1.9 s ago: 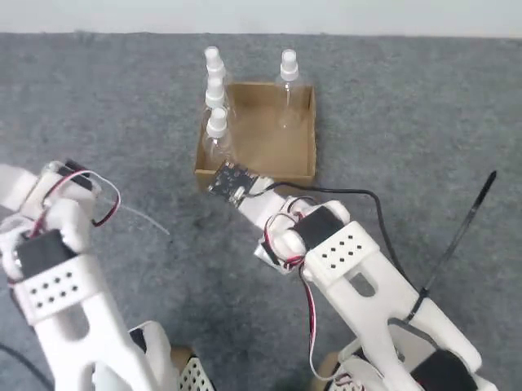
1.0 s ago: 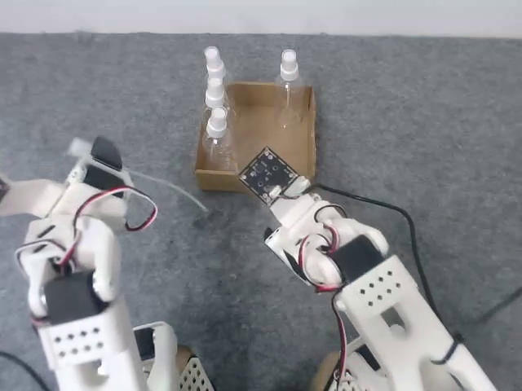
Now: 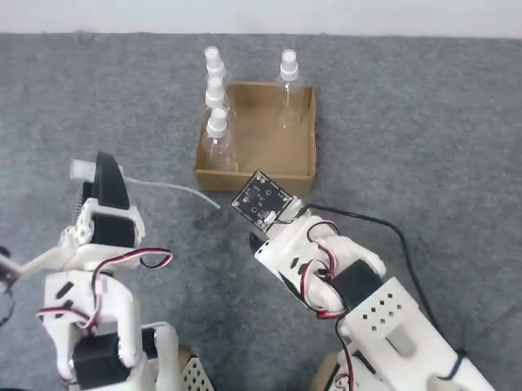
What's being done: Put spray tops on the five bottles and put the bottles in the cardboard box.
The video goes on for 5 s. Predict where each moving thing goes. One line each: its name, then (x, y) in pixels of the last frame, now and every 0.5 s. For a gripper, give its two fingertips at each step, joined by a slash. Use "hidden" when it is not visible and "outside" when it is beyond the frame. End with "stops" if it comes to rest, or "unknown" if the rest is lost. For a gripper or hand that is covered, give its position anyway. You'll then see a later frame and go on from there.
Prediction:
white spray top with dip tube: (116, 177) (129, 178) (145, 182) (169, 188) (202, 201) (226, 210) (237, 215) (239, 216) (239, 214) (241, 211) (242, 208)
left gripper: (92, 165)/(100, 152) (106, 167)/(116, 154) (124, 169)/(135, 156) (151, 174)/(163, 163) (190, 187)/(204, 179) (217, 199)/(235, 194) (229, 206)/(249, 202) (228, 211)/(256, 209) (203, 203)/(258, 194) (186, 198)/(239, 183) (165, 194)/(214, 170)
right gripper: (251, 233)/(282, 207) (246, 235)/(275, 209) (243, 241)/(272, 213) (243, 241)/(272, 213) (243, 241)/(272, 213) (243, 241)/(272, 213) (242, 240)/(270, 209) (242, 239)/(270, 206) (243, 239)/(270, 203) (244, 236)/(272, 202) (244, 231)/(273, 199)

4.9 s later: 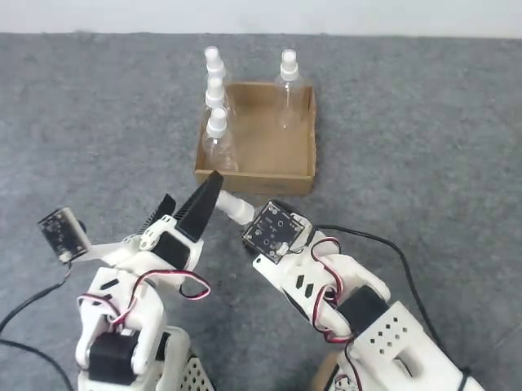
white spray top with dip tube: (240, 210) (249, 198) (259, 186) (276, 162) (287, 143) (290, 133) (289, 125) (283, 116) (277, 110) (279, 105) (288, 104)
clear plastic bottle: (271, 231) (275, 222) (279, 213) (288, 195) (294, 180) (294, 170) (292, 160) (287, 149) (281, 142) (281, 137) (287, 135)
left gripper: (168, 194)/(217, 171) (153, 194)/(201, 167) (138, 194)/(184, 162) (133, 184)/(170, 156) (130, 178)/(162, 152) stops
right gripper: (243, 233)/(272, 200) (248, 221)/(279, 192) (253, 209)/(285, 184) (262, 183)/(296, 165) (266, 162)/(303, 147) (265, 148)/(304, 132) (264, 137)/(302, 122) (260, 130)/(295, 117) (255, 126)/(289, 114) (258, 121)/(290, 112) (266, 119)/(298, 112)

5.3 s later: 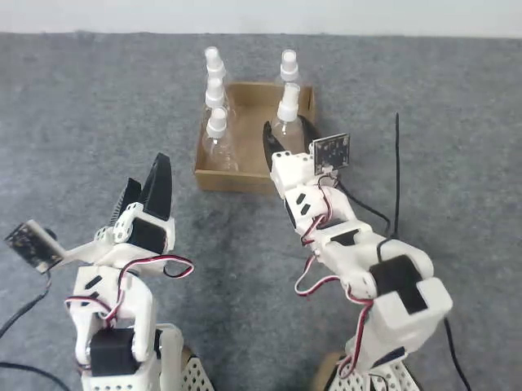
right gripper: (267, 121)/(299, 115) (266, 125)/(297, 117) (268, 128)/(301, 119) (270, 130)/(305, 120) (270, 132)/(307, 121) (266, 134)/(310, 120) (266, 137)/(314, 123) (269, 144)/(317, 129) (272, 145)/(322, 130) (276, 147)/(327, 132) (289, 143)/(342, 129)

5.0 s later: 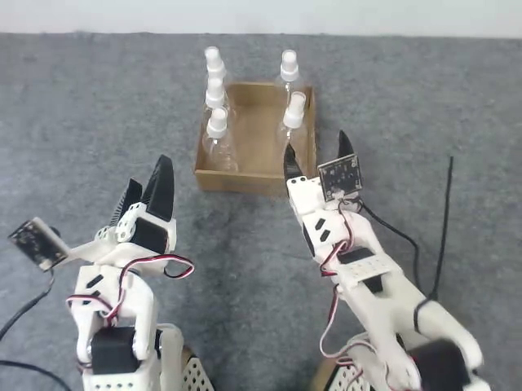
left gripper: (132, 178)/(163, 155) (132, 178)/(163, 155) (132, 178)/(163, 155) (132, 178)/(152, 162) (130, 173)/(135, 170) (130, 173)/(135, 170) (143, 171)/(148, 169) (145, 170)/(150, 169) (148, 169)/(153, 169) (153, 173)/(158, 173) (159, 177)/(164, 177)
right gripper: (289, 143)/(342, 129) (291, 147)/(323, 136) (295, 151)/(320, 144) (297, 153)/(308, 151) (297, 153)/(308, 151) (308, 168)/(317, 166) (317, 165)/(328, 163) (345, 162)/(357, 160) (359, 160)/(370, 158) (372, 160)/(383, 159) (385, 160)/(396, 160)

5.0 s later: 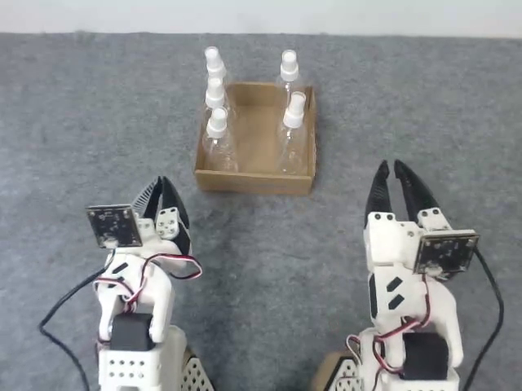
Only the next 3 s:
left gripper: (159, 177)/(164, 177) (165, 194)/(170, 195) (170, 218)/(175, 218) (172, 239)/(178, 239) (172, 241)/(178, 241) (172, 244)/(178, 244) (173, 247)/(179, 247)
right gripper: (385, 160)/(396, 160) (385, 186)/(396, 188) (380, 215)/(390, 217) (370, 241)/(381, 242) (367, 259)/(378, 259) (366, 266)/(377, 266) (366, 266)/(377, 266)

